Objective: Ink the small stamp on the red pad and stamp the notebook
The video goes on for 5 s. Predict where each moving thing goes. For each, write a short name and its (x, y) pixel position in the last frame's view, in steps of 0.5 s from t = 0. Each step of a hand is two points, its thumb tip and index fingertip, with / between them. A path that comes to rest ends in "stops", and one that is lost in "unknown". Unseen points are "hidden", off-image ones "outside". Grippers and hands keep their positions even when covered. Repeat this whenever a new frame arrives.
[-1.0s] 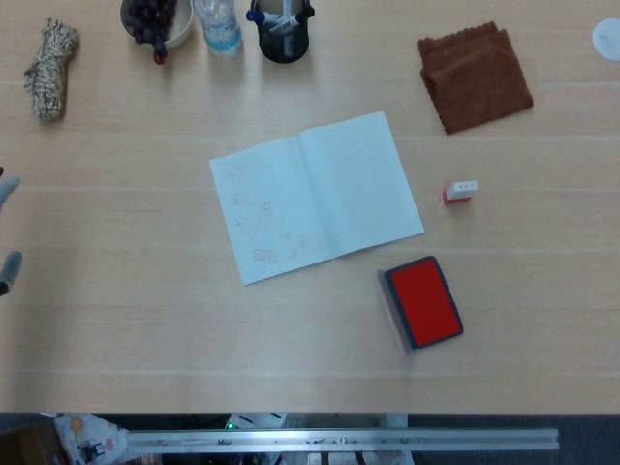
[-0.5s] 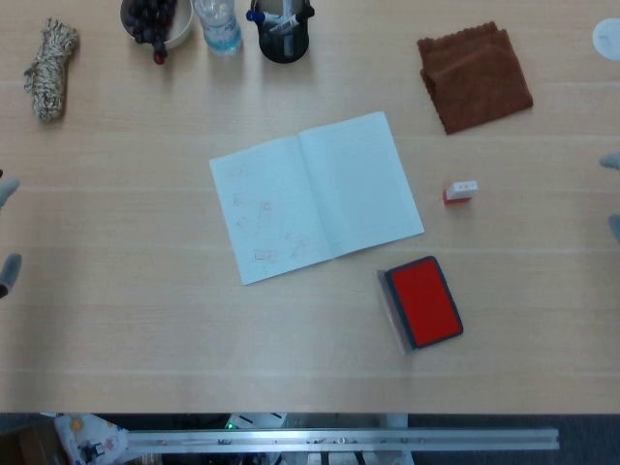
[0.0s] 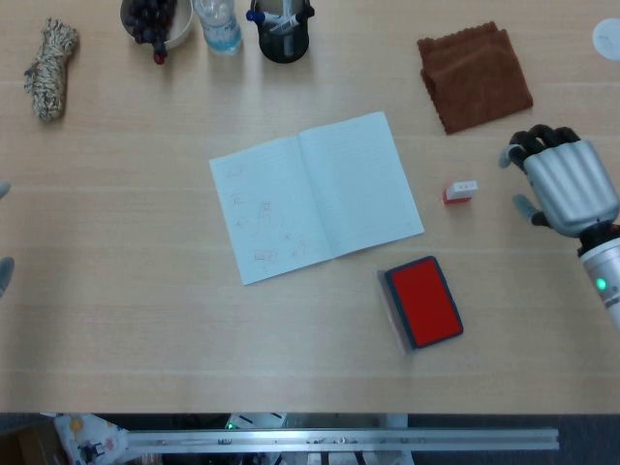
small white and red stamp: (459, 192) (459, 192) (459, 192) (459, 192) (454, 193) (423, 245) (430, 276) (426, 284) (422, 283) (421, 284) (420, 272)
right robot hand: (518, 200)/(504, 163) (480, 201)/(464, 170) (470, 199)/(458, 174) (463, 198)/(453, 181) (462, 198)/(453, 182) (437, 251)/(427, 236) (439, 281)/(429, 267) (434, 288)/(424, 275) (430, 288)/(418, 276) (428, 289)/(417, 276) (429, 277)/(418, 264)

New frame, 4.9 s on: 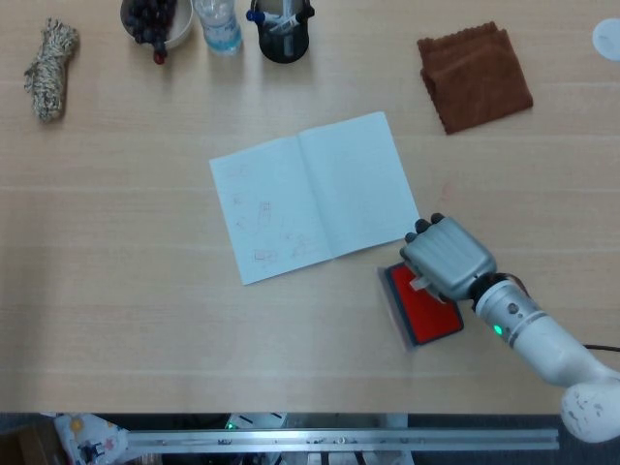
small white and red stamp: (421, 282) (416, 234) (402, 222) (395, 217) (394, 214) (392, 214) (394, 212) (409, 198) (448, 203) (454, 208) (446, 205)
right robot hand: (429, 287)/(418, 274) (427, 239)/(418, 226) (412, 228)/(403, 214) (404, 223)/(394, 209) (403, 220)/(392, 206) (400, 220)/(389, 206) (402, 219)/(391, 204) (418, 204)/(408, 189) (456, 209)/(448, 194) (461, 214)/(454, 198) (452, 213)/(441, 191)

